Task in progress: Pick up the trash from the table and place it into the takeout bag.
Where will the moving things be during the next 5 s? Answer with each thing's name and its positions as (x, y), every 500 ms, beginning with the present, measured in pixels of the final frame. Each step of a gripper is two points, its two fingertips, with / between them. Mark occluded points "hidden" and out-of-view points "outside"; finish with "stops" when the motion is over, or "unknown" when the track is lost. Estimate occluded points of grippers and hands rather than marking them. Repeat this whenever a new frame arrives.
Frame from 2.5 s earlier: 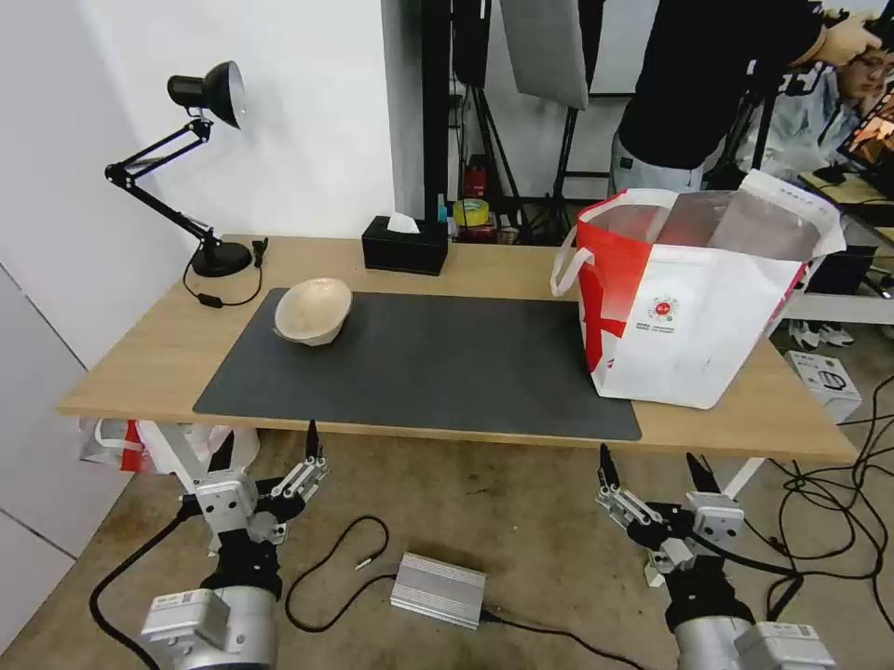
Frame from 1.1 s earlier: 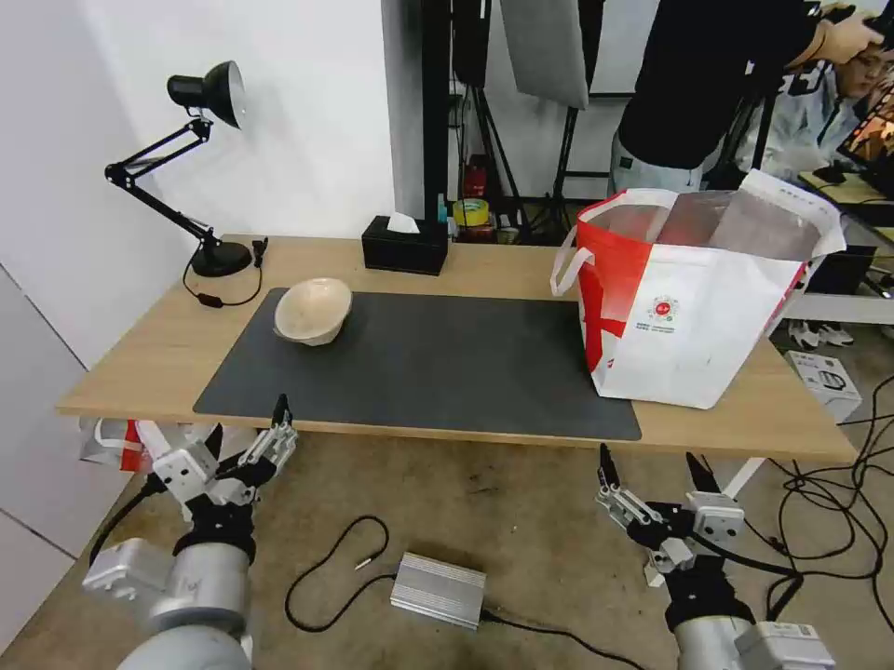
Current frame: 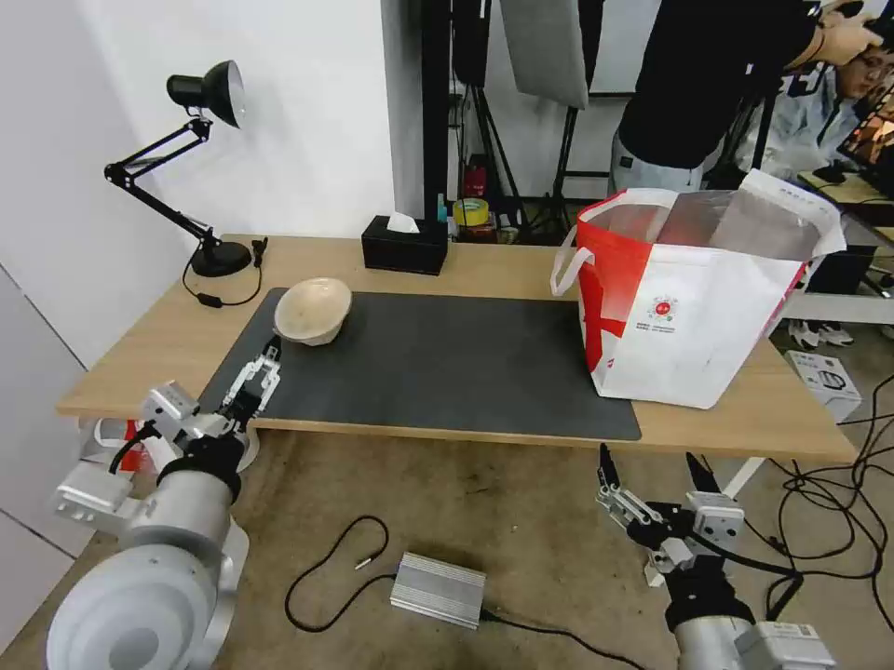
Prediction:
robot's left gripper: (241, 386)/(277, 338) (236, 378)/(274, 330) (242, 383)/(277, 333) (250, 369)/(285, 319) (251, 359)/(286, 311) (255, 361)/(288, 313) (257, 357)/(290, 309) (266, 355)/(297, 308) (273, 347)/(304, 300) (277, 344)/(308, 297) (283, 345)/(313, 299)

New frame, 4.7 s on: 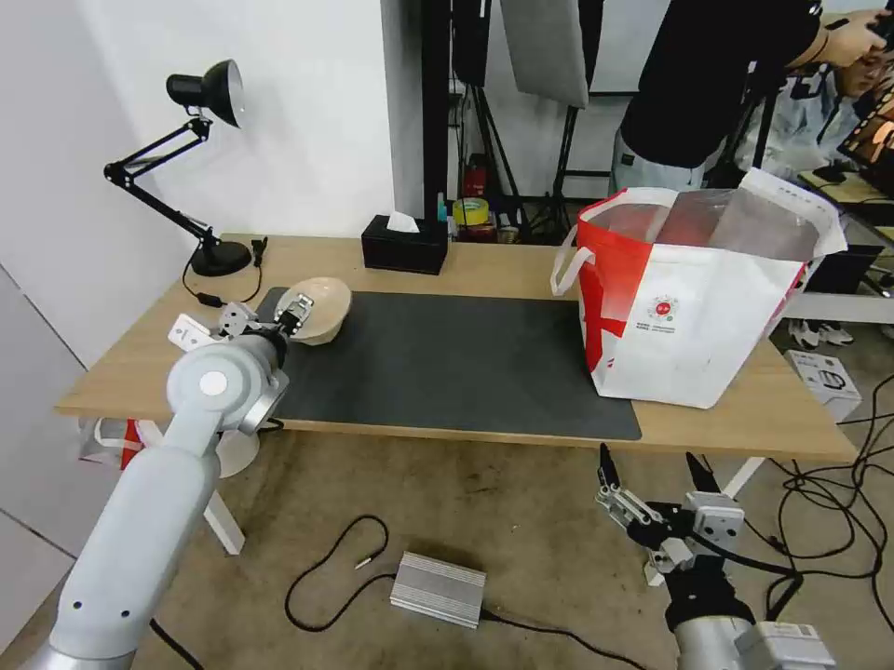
beige disposable bowl: (313, 311) (313, 311) (313, 311) (313, 311) (313, 311) (313, 311) (313, 310) (313, 310) (312, 308) (316, 302) (325, 290)
robot's left gripper: (279, 346)/(310, 299) (285, 345)/(314, 299) (284, 351)/(312, 305) (289, 352)/(316, 307) (293, 352)/(319, 308) (298, 350)/(324, 305) (305, 346)/(330, 302) (304, 339)/(328, 295) (297, 335)/(320, 292) (302, 320)/(314, 297) (306, 306)/(307, 306)

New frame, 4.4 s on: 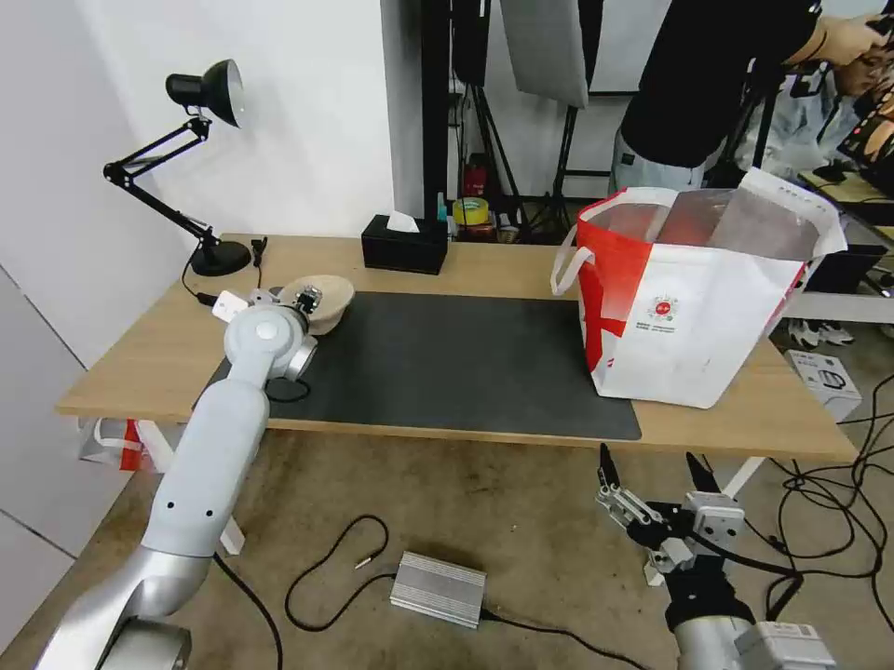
beige disposable bowl: (314, 304) (323, 292) (332, 280) (343, 262) (373, 220) (440, 192) (508, 164) (570, 141) (615, 139) (659, 138) (661, 170)
robot's left gripper: (299, 324)/(315, 295) (305, 308)/(307, 304) (309, 303)/(309, 302) (318, 276)/(318, 276) (337, 229)/(337, 228) (408, 168)/(409, 167) (481, 157)/(482, 156) (543, 162)/(543, 162) (593, 145)/(593, 145) (615, 161)/(615, 161) (618, 188)/(618, 187)

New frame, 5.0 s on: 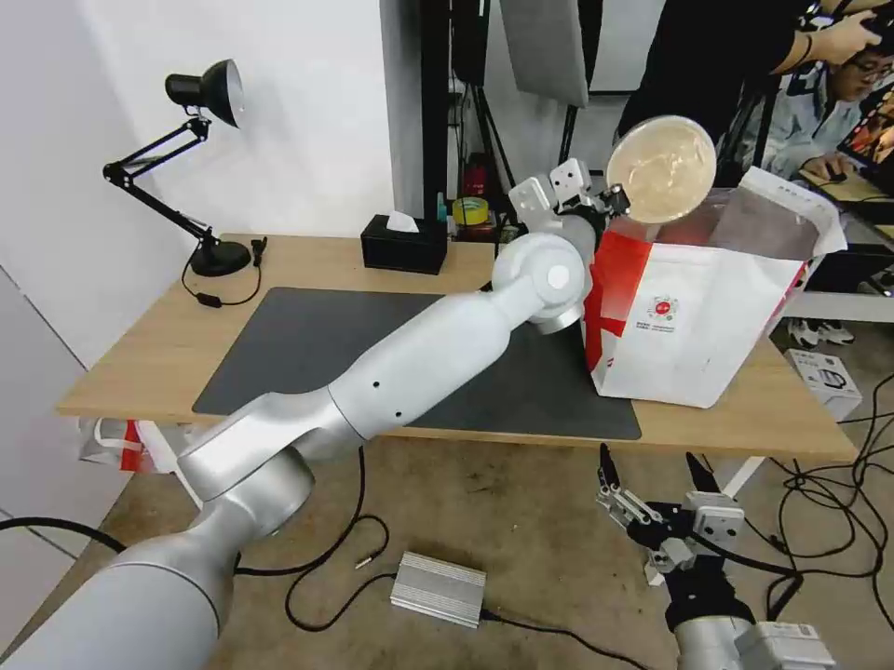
beige disposable bowl: (661, 170) (651, 195) (645, 209) hidden hidden hidden hidden hidden hidden hidden hidden
robot's left gripper: (618, 188)/(618, 187) (611, 214)/(611, 214) (605, 227)/(606, 227) (597, 229)/(611, 224) (585, 230)/(635, 210) (558, 222)/(621, 197) (510, 199)/(572, 175) (453, 201)/(516, 189) (386, 234)/(448, 228) (345, 257)/(410, 257) (318, 313)/(390, 316)

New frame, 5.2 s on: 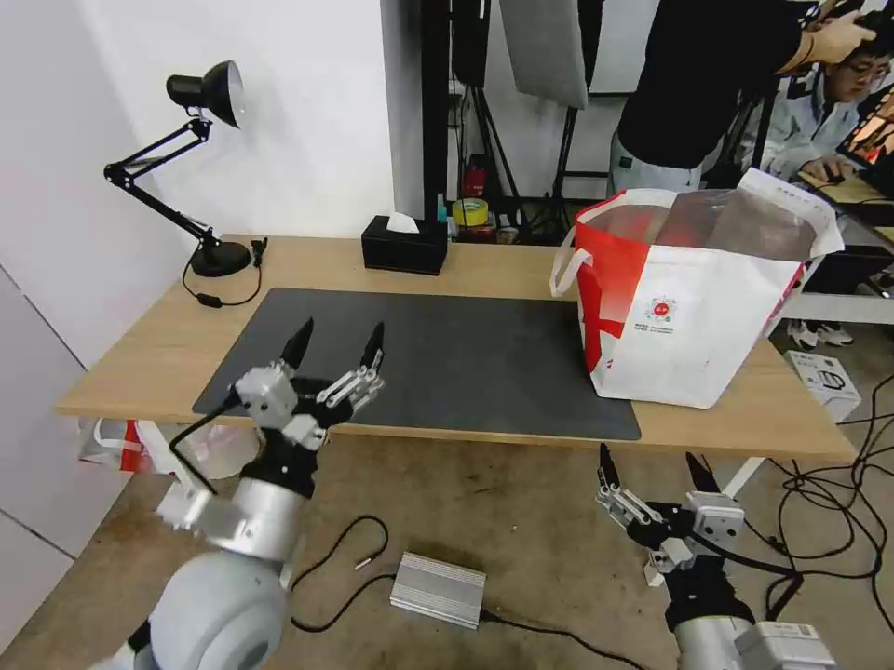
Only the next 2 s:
robot's left gripper: (307, 329)/(380, 331) (282, 367)/(363, 371) (283, 384)/(366, 386) (286, 412)/(369, 412) (289, 444)/(368, 441)

